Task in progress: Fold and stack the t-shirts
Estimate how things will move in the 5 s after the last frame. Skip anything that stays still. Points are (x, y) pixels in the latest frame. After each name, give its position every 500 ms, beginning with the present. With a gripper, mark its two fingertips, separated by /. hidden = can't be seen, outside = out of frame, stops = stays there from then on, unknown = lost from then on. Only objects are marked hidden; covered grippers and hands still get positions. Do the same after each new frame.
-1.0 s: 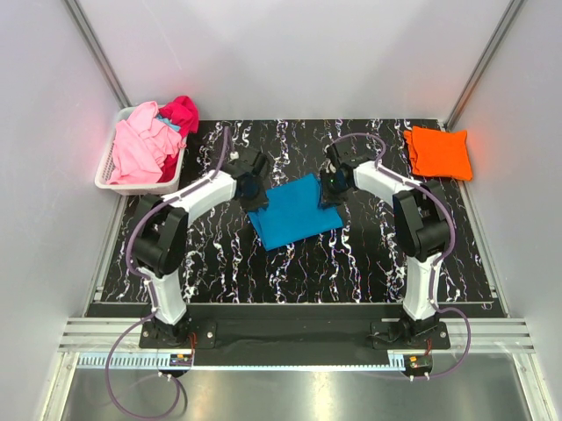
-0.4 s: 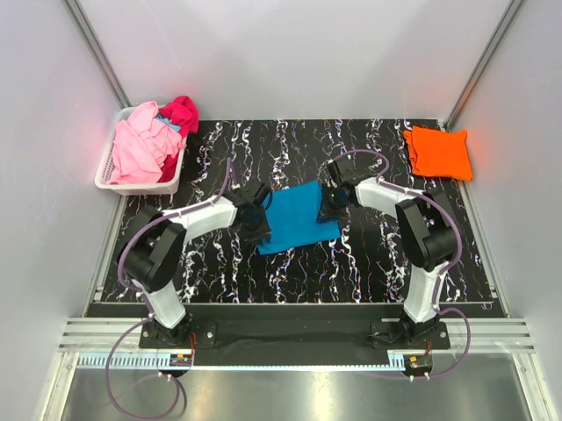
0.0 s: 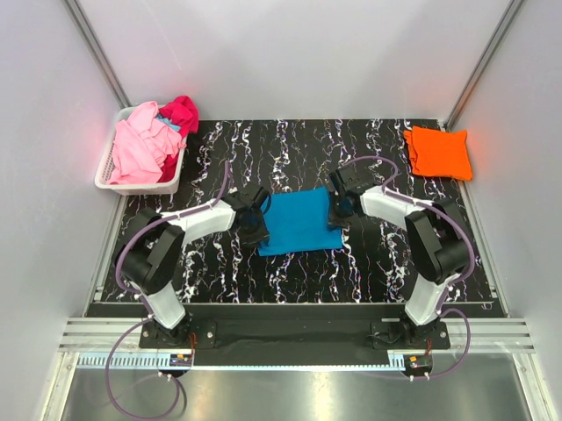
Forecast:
blue folded t-shirt: (298, 222) (294, 223) (292, 225) (291, 225) (290, 225) (299, 210) (314, 190) (361, 162) (405, 145) (437, 142) (446, 143)
robot's left gripper: (260, 245)/(266, 243) (245, 248)/(253, 245) (229, 243)/(239, 239) (224, 245)/(234, 241) (222, 245)/(232, 240) (219, 244)/(229, 240) (219, 244)/(229, 239) (222, 246)/(232, 241) (229, 241)/(239, 238) (236, 241)/(245, 237) (239, 242)/(248, 239)
robot's right gripper: (330, 228)/(330, 228) (342, 211)/(350, 213) (332, 220)/(353, 225) (319, 215)/(334, 220) (312, 218)/(322, 222) (314, 227)/(314, 227) (344, 179)/(344, 179) (387, 144)/(387, 144) (441, 134)/(441, 134) (471, 129)/(471, 129) (478, 133)/(485, 134)

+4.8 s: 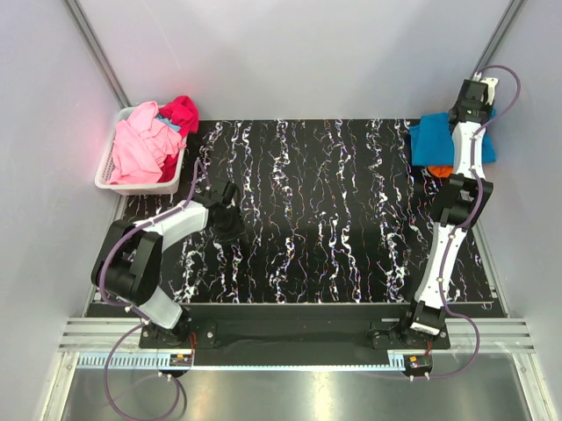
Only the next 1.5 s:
blue folded t-shirt: (450, 139) (436, 150) stops
robot's left gripper: (239, 243)/(247, 239) (240, 241)/(249, 238) (228, 231)/(254, 224) (215, 222)/(243, 217)
robot's right gripper: (484, 130)/(484, 130) (465, 131)/(488, 136) (407, 117)/(434, 124) (336, 179)/(363, 181)

